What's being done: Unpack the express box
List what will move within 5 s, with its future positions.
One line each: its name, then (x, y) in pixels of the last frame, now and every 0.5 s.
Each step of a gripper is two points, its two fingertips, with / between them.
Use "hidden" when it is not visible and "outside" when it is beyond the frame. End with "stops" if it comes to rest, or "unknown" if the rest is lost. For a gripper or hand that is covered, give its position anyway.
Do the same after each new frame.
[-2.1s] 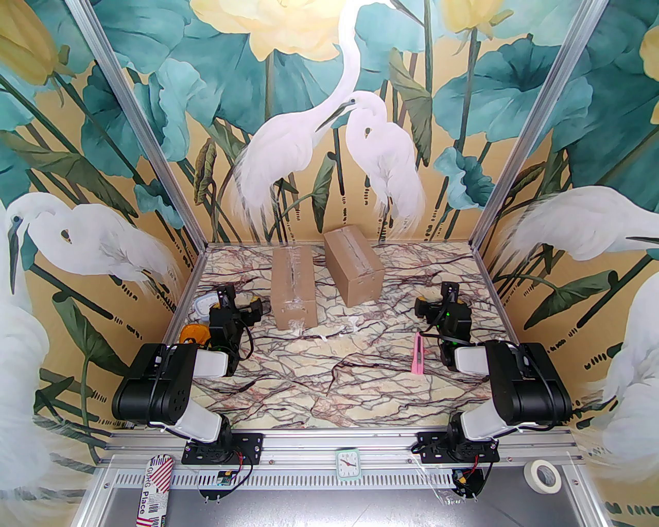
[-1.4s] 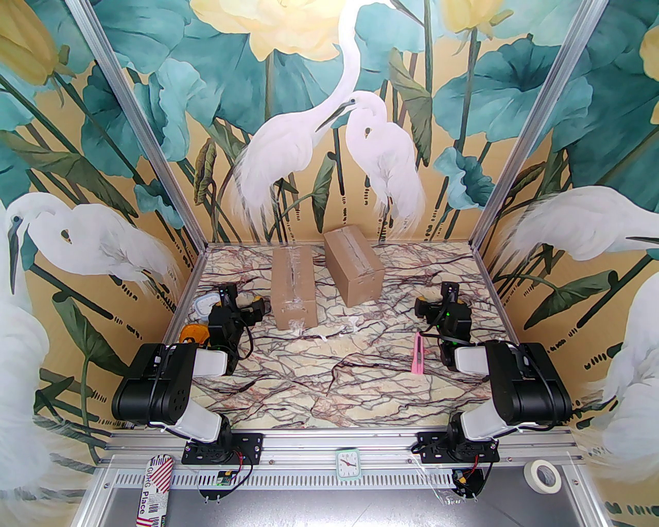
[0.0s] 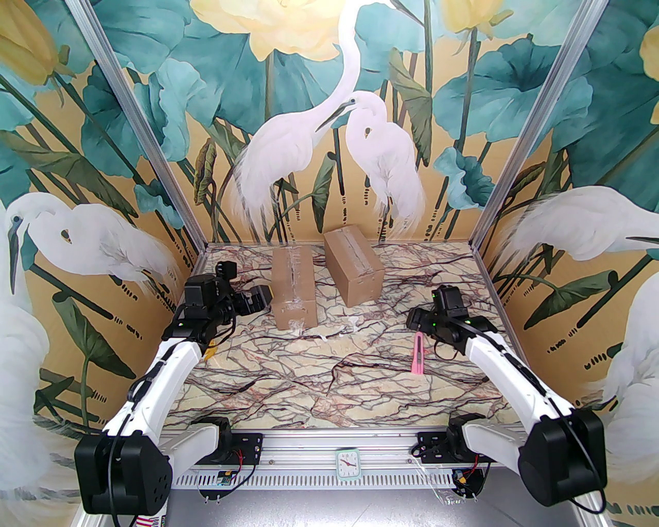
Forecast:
pink utility knife: (418, 354) (418, 354) (418, 354) (418, 354) (418, 354) (418, 354) (418, 354) (414, 346) (389, 331) (365, 316) (349, 307)
left gripper: (271, 293)/(271, 296) (273, 296)/(273, 299) (275, 296)/(275, 300) (276, 296)/(276, 300) (277, 296)/(277, 299) (278, 295)/(278, 298) (279, 296)/(279, 300) (282, 297)/(282, 301) (305, 299)/(304, 303) (327, 300)/(326, 306) (341, 300)/(339, 307)
right gripper: (410, 318)/(420, 314) (407, 343)/(424, 339) (407, 354)/(427, 353) (408, 357)/(429, 359) (408, 354)/(429, 356) (408, 354)/(428, 355) (414, 354)/(421, 354) (411, 347)/(418, 347) (386, 333)/(394, 332) (362, 319)/(369, 317) (347, 312)/(354, 309)

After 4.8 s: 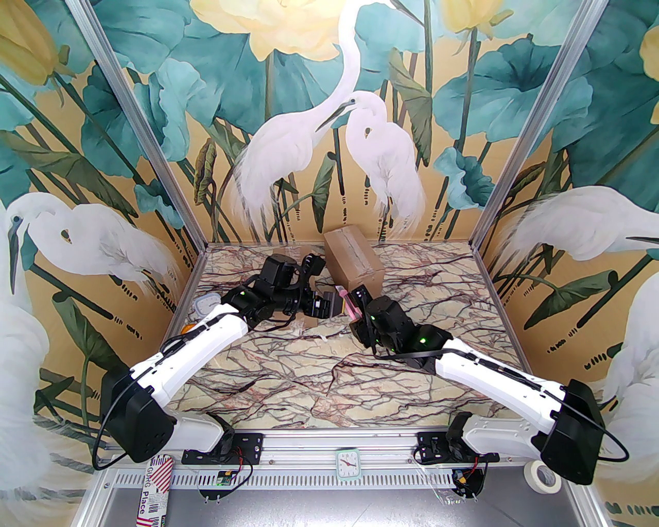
pink utility knife: (350, 307) (348, 308) (347, 309) (345, 310) (347, 305) (371, 259) (392, 240) (398, 239) (405, 239) stops
left gripper: (341, 301)/(339, 308) (342, 299)/(339, 305) (342, 298)/(340, 302) (343, 296)/(341, 300) (345, 290)/(343, 293) (360, 240)/(359, 245) (376, 222)/(375, 227) (380, 223)/(379, 227) (385, 224)/(384, 228) (383, 225)/(382, 229) (357, 228)/(355, 232)
right gripper: (347, 311)/(354, 308) (346, 313)/(353, 310) (345, 316)/(352, 313) (344, 318)/(351, 315) (340, 324)/(361, 311) (374, 296)/(398, 290) (378, 265)/(395, 265) (384, 250)/(396, 250) (390, 235)/(398, 235) (394, 223)/(399, 223) (391, 221)/(396, 221)

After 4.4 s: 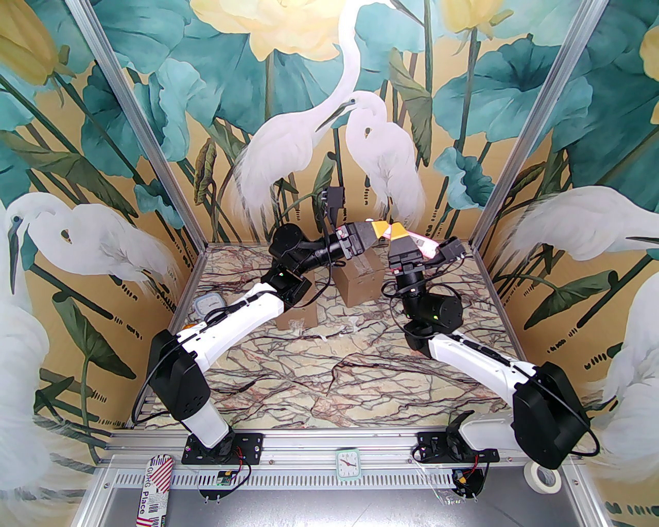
pink utility knife: (410, 239) (406, 236) (402, 233) (398, 230) (373, 246) (347, 262) (328, 277) (339, 287) (340, 286) (331, 277) (325, 279)
taped brown cardboard box: (293, 288) (293, 288) (293, 288) (293, 288) (295, 289) (297, 289) (301, 293) (310, 309) (305, 318) stops
left gripper: (388, 224)/(387, 229) (362, 227)/(361, 232) (336, 231)/(334, 235) (310, 234)/(308, 238) (304, 250)/(296, 260) (299, 266)/(284, 282) (298, 285)/(278, 304) (316, 313)/(296, 324) (302, 291)/(297, 295) (285, 287)/(269, 301) (297, 309)/(277, 327)
right gripper: (394, 223)/(399, 223) (392, 222)/(397, 222) (389, 220)/(394, 220) (386, 218)/(391, 218) (363, 239)/(369, 238) (341, 259)/(346, 258) (324, 278)/(330, 276) (334, 287)/(340, 285) (335, 286)/(341, 284) (326, 277)/(332, 275) (319, 279)/(325, 277)

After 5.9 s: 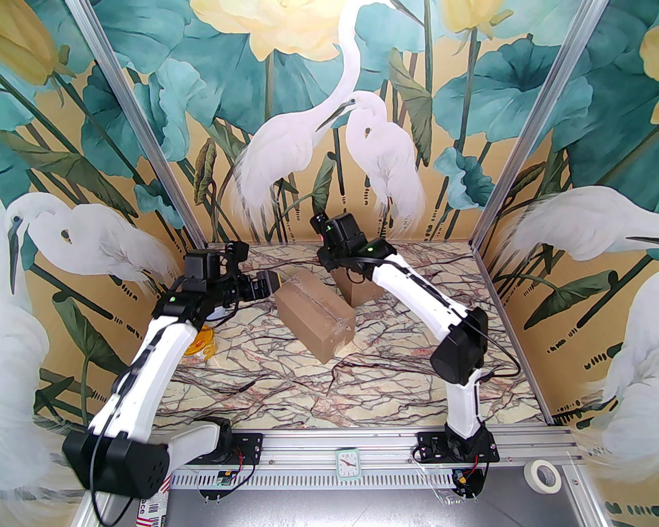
pink utility knife: (326, 258) (300, 270) (299, 267) (299, 264) (299, 265) (299, 267) (300, 269) (301, 272) (302, 275) stops
left gripper: (281, 278)/(279, 283) (282, 284)/(280, 287) (283, 287)/(281, 289) (285, 289)/(283, 291) (286, 285)/(284, 288) (288, 283)/(285, 287) (288, 285)/(285, 289) (287, 285)/(285, 289) (287, 289)/(285, 292) (291, 288)/(283, 296) (294, 286)/(281, 299)
right gripper: (321, 258)/(327, 256) (291, 270)/(298, 266) (290, 265)/(296, 262) (288, 261)/(295, 258) (287, 262)/(295, 259) (287, 264)/(295, 261) (288, 266)/(296, 263) (290, 269)/(297, 266) (290, 273)/(298, 270) stops

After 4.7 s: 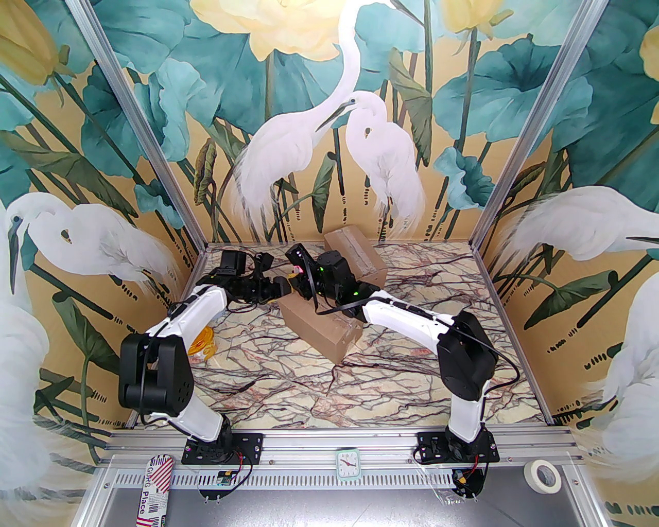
pink utility knife: (301, 279) (301, 280) (304, 283) (306, 286) (309, 289) (312, 290) (318, 294) (322, 292) (316, 288) (313, 286) (318, 289)
right gripper: (289, 277)/(297, 274) (289, 278)/(297, 275) (292, 281)/(299, 278) (295, 283)/(302, 280) (297, 285)/(304, 282) (301, 287)/(308, 284) (307, 290)/(314, 287) (311, 288)/(318, 285) (305, 285)/(313, 282) stops

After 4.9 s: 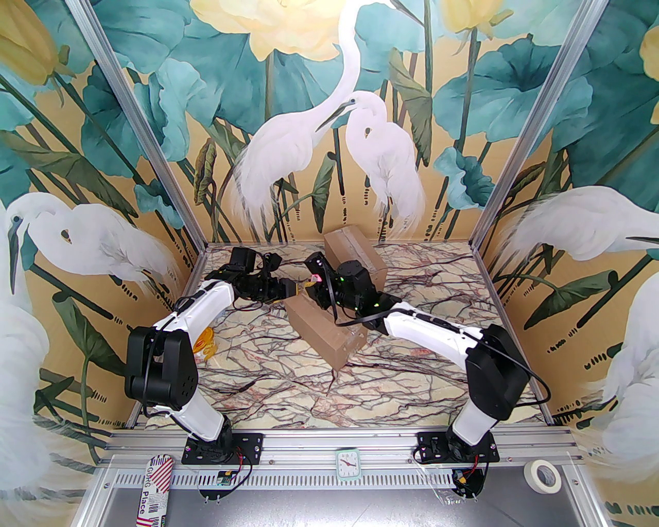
pink utility knife: (317, 288) (322, 290) (327, 294) (334, 300) (338, 305) (335, 305) (335, 304) (341, 305) (350, 309) stops
taped brown cardboard box: (325, 322) (325, 322) (325, 323) (328, 326) (331, 331) (331, 331) (331, 331) (334, 332) (339, 335) stops
left gripper: (299, 288)/(284, 301) (299, 288)/(284, 301) (298, 290)/(284, 302) (298, 292)/(285, 304) (295, 287)/(286, 297) (308, 283)/(302, 290) (314, 283)/(309, 289) (318, 284)/(313, 290) (321, 287)/(317, 292) (312, 289)/(309, 293) (313, 300)/(311, 304)
right gripper: (305, 286)/(312, 283) (310, 288)/(317, 285) (315, 293)/(322, 290) (321, 298)/(329, 295) (327, 304)/(334, 301) (323, 306)/(331, 302) (324, 305)/(331, 301) (329, 305)/(336, 302) (339, 308)/(346, 305) stops

